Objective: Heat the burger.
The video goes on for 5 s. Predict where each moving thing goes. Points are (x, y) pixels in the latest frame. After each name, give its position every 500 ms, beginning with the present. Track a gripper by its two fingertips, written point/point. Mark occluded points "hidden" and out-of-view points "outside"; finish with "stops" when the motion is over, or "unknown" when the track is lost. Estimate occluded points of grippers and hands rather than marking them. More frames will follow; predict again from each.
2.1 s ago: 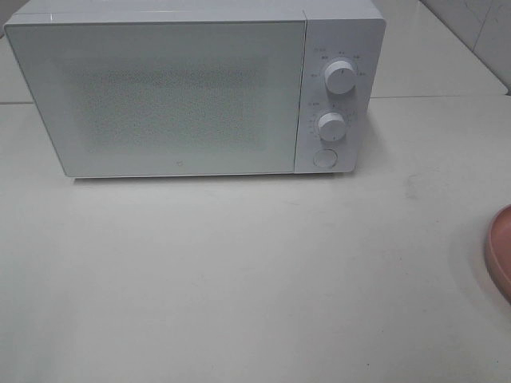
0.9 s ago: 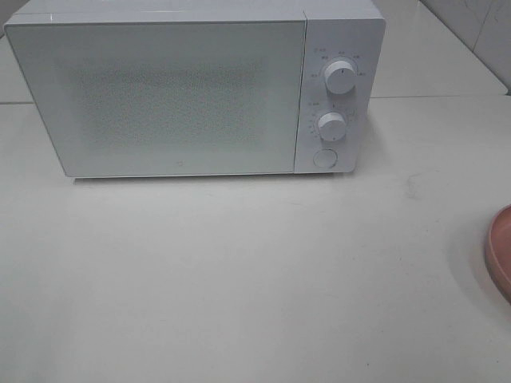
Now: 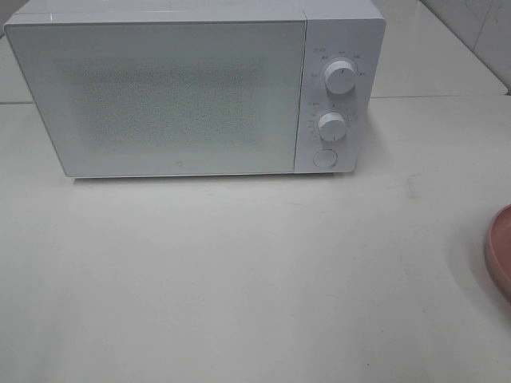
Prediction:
black robot gripper: outside outside (473, 112)/(479, 105) (433, 140)/(438, 133) (374, 167)/(378, 160) (361, 177)/(365, 171) (370, 184)/(372, 177) (376, 182)/(375, 175) (355, 190)/(354, 184) (337, 178)/(336, 172) (327, 168)/(327, 162)

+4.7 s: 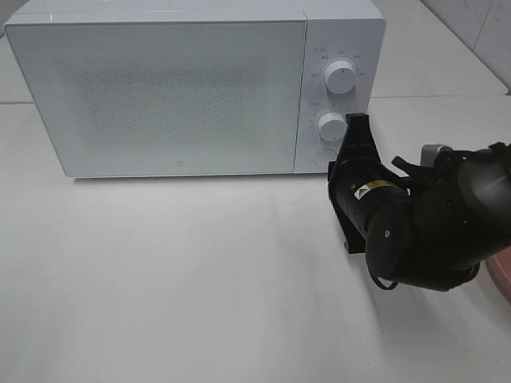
white microwave door: (166, 99) (166, 99) (166, 99) (166, 99) (166, 99) (166, 99) (157, 129) (110, 165) (73, 192) (65, 195) (65, 195)
black robot gripper: (332, 171)/(332, 164) (324, 165)/(324, 160) (323, 164)/(323, 158) (324, 162)/(324, 157) (324, 161)/(324, 155) (323, 159)/(323, 153) (319, 163)/(319, 157) (321, 162)/(321, 156) (321, 164)/(321, 158) (324, 176)/(325, 169) (353, 200)/(360, 191)

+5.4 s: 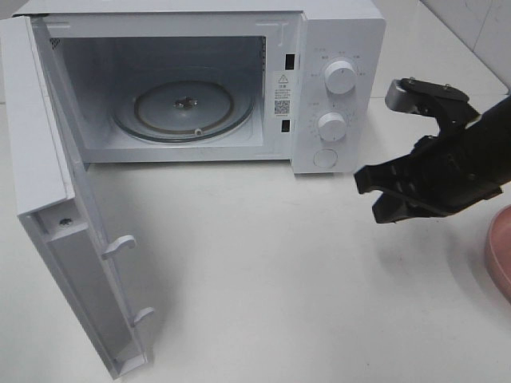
pink plate: (501, 251) (501, 251) (501, 251) (501, 251) (501, 251) (504, 256) (508, 263) hidden hidden hidden hidden
black robot gripper: (377, 219)/(388, 209) (469, 254)/(495, 238) (473, 250)/(505, 238) (471, 268)/(503, 254) (468, 288)/(499, 271) (476, 293)/(498, 279) (495, 291)/(505, 283) (502, 289)/(509, 284) (507, 286)/(509, 280) (509, 282)/(509, 276) (507, 278)/(509, 269)

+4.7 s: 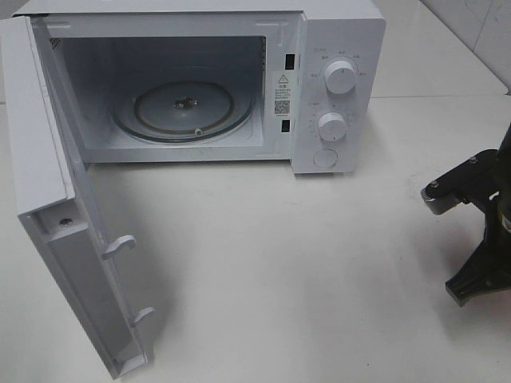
pink plate: hidden hidden hidden (458, 254) (426, 247) (369, 232) (322, 232) (290, 217) (274, 208) (262, 201) (259, 197)
burger: hidden hidden hidden (476, 219) (438, 207) (366, 183) (311, 176) (276, 170) (259, 165) (246, 160) (243, 157)
black robot gripper: (509, 282)/(509, 276) (505, 275)/(509, 265) (492, 268)/(497, 253) (479, 261)/(485, 242) (448, 256)/(452, 236) (395, 239)/(396, 218) (355, 232)/(353, 213) (334, 214)/(332, 196) (324, 209)/(323, 193) (316, 209)/(316, 194) (323, 208)/(323, 195)

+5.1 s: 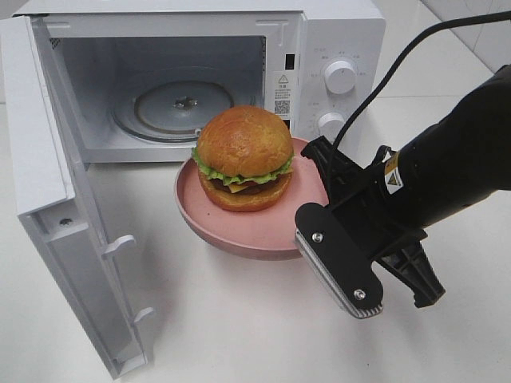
pink plate: (260, 197) (248, 179) (230, 165) (212, 153) (197, 142) (191, 125) (188, 115) (185, 112) (183, 109) stops
burger: (244, 157) (235, 141) (217, 130) (201, 119) (187, 108) (181, 93) (179, 84) (177, 82) stops
black robot gripper: (326, 207)/(326, 195) (307, 190)/(307, 177) (281, 175)/(281, 162) (254, 161)/(254, 150) (231, 150)/(231, 139) (214, 136)/(214, 125) (204, 127)/(204, 118) (199, 126)/(199, 115) (195, 126)/(195, 113) (193, 134)/(193, 105) (214, 157)/(217, 92)

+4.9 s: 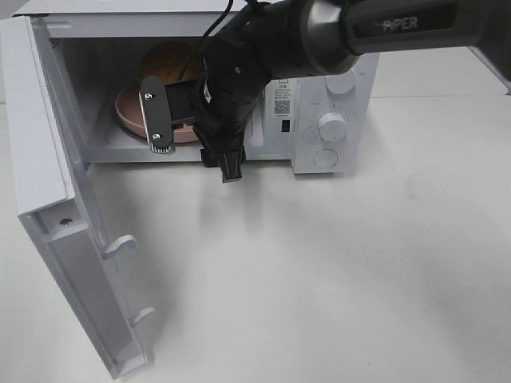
black robot gripper: (206, 152)/(208, 97) (246, 179)/(252, 72) (318, 207)/(333, 121) (391, 236)/(414, 170) (463, 265)/(495, 219) outside outside outside outside outside outside

